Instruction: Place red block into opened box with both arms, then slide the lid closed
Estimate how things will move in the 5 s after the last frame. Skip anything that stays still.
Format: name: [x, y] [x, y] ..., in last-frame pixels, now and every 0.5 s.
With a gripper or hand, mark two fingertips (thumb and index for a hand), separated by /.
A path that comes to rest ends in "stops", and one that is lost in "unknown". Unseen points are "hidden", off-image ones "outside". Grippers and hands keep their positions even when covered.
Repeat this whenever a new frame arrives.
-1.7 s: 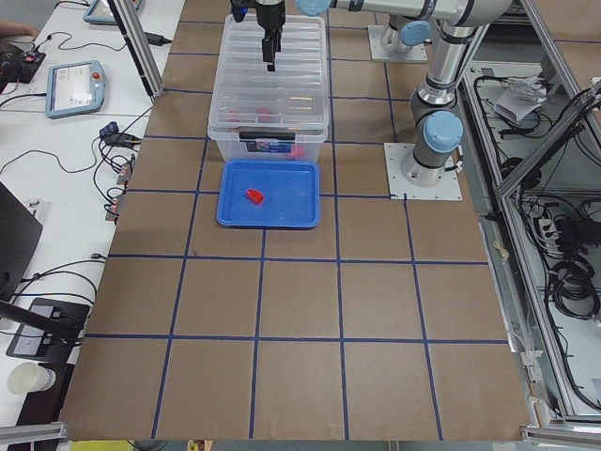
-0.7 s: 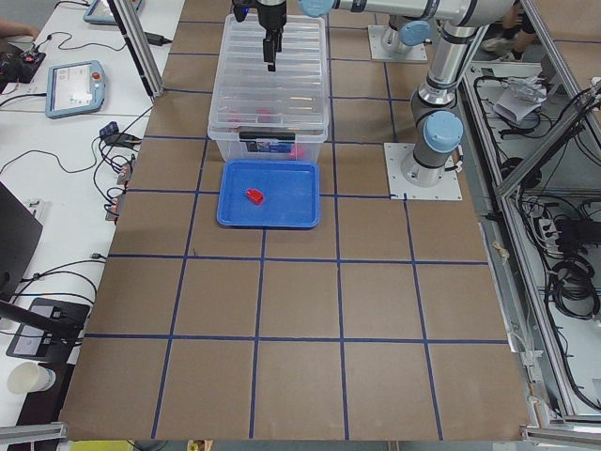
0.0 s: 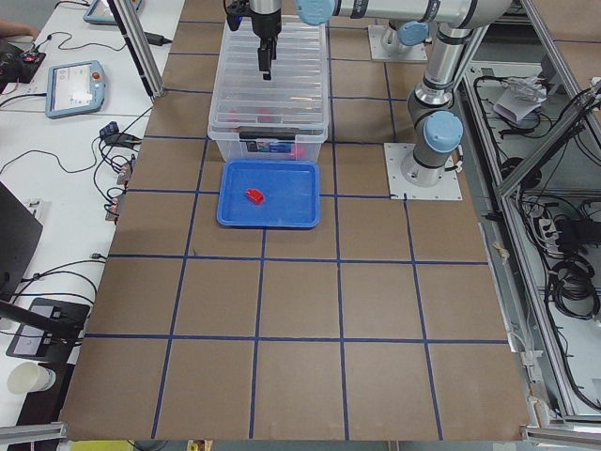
red block: [254, 195] [254, 195] [254, 195] [254, 195] [254, 195] [254, 195] [254, 195] [253, 164] [252, 133] [251, 107] [256, 116]
clear ribbed plastic lid: [271, 72] [271, 67] [272, 60] [273, 48] [274, 35] stops
person's hand: [31, 36]/[38, 37] [31, 36]/[38, 37] [31, 36]/[38, 37] [31, 36]/[38, 37] [31, 36]/[38, 37] [31, 36]/[38, 37] [31, 36]/[38, 37] [29, 40]/[36, 41] [26, 44]/[34, 45] [24, 48]/[32, 48] [24, 47]/[31, 49]
robot's left gripper: [266, 85]/[272, 66] [259, 137]/[271, 115] [249, 190]/[264, 168] [244, 210]/[258, 189] [245, 204]/[259, 184] [254, 206]/[265, 186] [254, 199]/[259, 191] [241, 173]/[246, 165] [246, 124]/[249, 116] [256, 115]/[258, 107] [260, 124]/[261, 118]
robot's right gripper: [272, 19]/[272, 5] [273, 22]/[274, 8] [274, 11]/outside outside outside outside outside stops

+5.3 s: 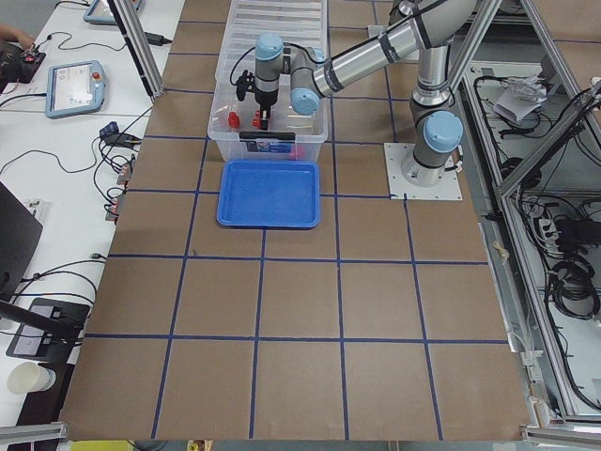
robot's left gripper: [263, 130]/[264, 123] [265, 135]/[266, 125] [255, 119]/[258, 102] [259, 83]/[263, 66] [278, 71]/[282, 53] [273, 75]/[279, 57] stops

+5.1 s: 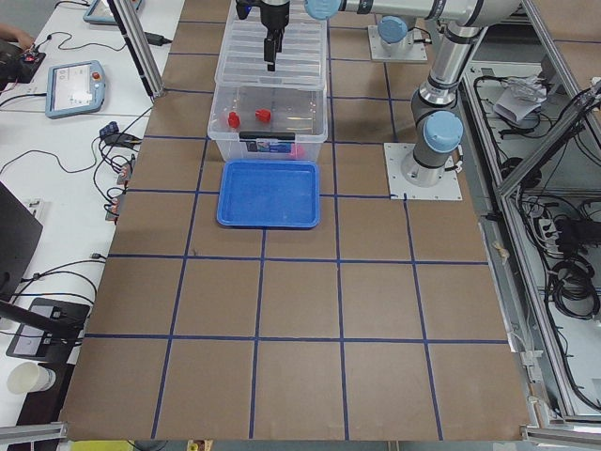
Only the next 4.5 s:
clear ribbed plastic lid: [273, 38] [272, 50] [271, 63] [270, 73] stops
robot's right gripper: outside [286, 7]/outside [286, 17]/[284, 5] [281, 16]/[279, 4] outside outside stops

